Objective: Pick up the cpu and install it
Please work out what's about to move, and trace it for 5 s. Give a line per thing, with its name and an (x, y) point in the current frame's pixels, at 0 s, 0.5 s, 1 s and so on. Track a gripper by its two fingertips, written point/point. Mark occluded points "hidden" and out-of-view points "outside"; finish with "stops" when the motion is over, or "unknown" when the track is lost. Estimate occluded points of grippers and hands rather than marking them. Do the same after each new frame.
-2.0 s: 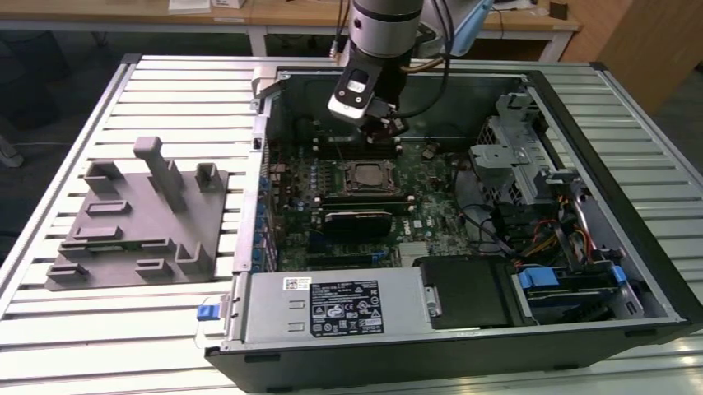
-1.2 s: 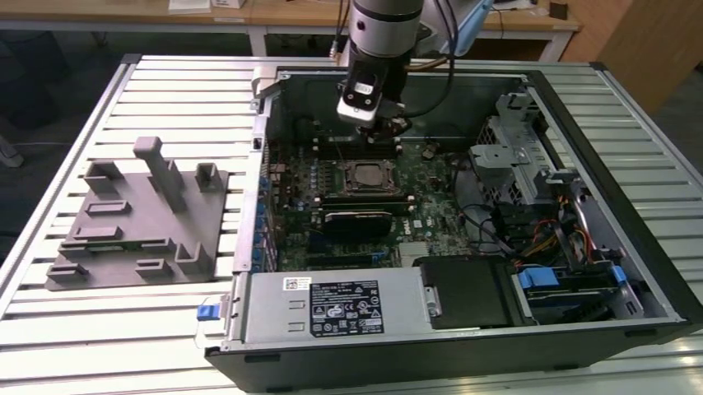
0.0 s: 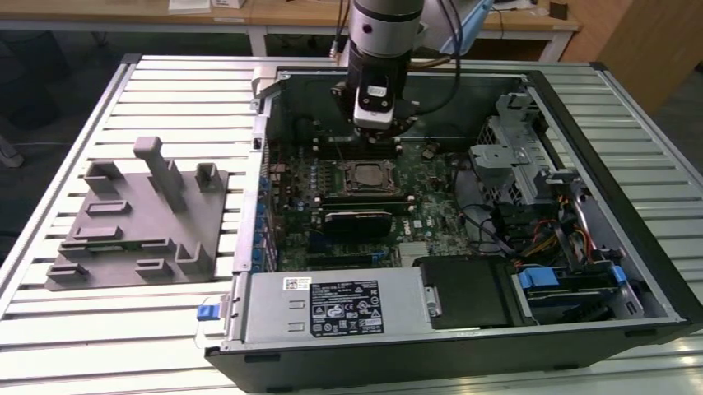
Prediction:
gripper: (365, 155)/(365, 154) (365, 155)/(364, 155) (364, 155)/(364, 155) (357, 155)/(356, 155) (352, 156)/(352, 156) (352, 156)/(351, 156) (351, 157)/(351, 157) (352, 157)/(352, 157) (353, 157)/(352, 157) (351, 157)/(350, 157) (346, 157)/(346, 157)

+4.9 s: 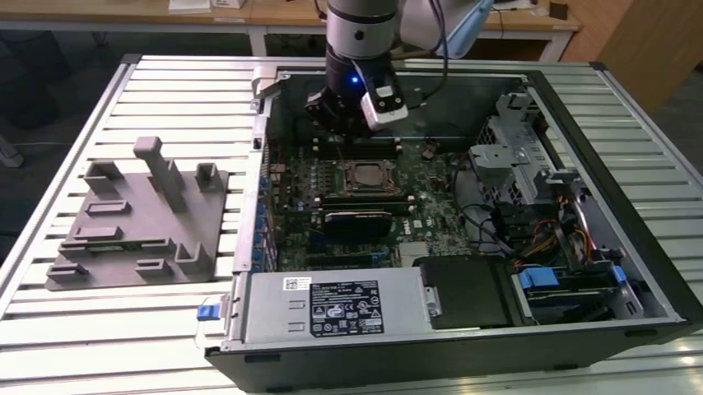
gripper: (348, 157)/(347, 157) (341, 157)/(341, 157) (337, 156)/(337, 156) (337, 156)/(336, 156) (334, 156)/(334, 156) (328, 155)/(327, 155) (326, 150)/(326, 150) (326, 147)/(325, 147) (326, 146)/(325, 146) (327, 145)/(327, 145) (333, 145)/(333, 145)

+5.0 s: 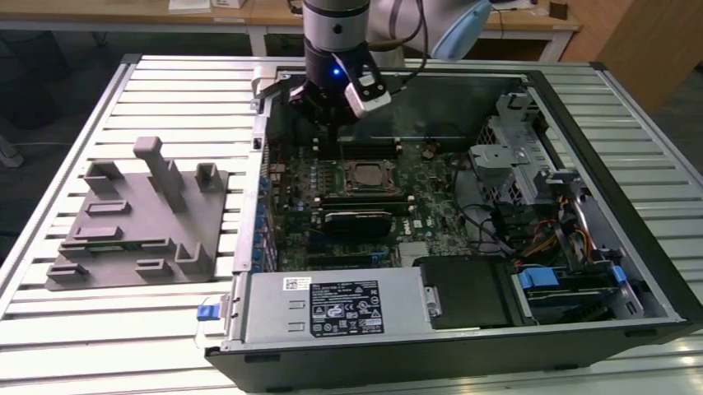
metal CPU socket lever: (342, 150) (355, 152) (362, 153) stops
gripper: (333, 145)/(333, 145) (343, 145)/(343, 145) (346, 145)/(346, 145) (346, 143)/(346, 143) (350, 144)/(350, 144) (354, 147)/(354, 147) (356, 149)/(355, 149) (360, 151)/(359, 151) (363, 151)/(362, 151) stops

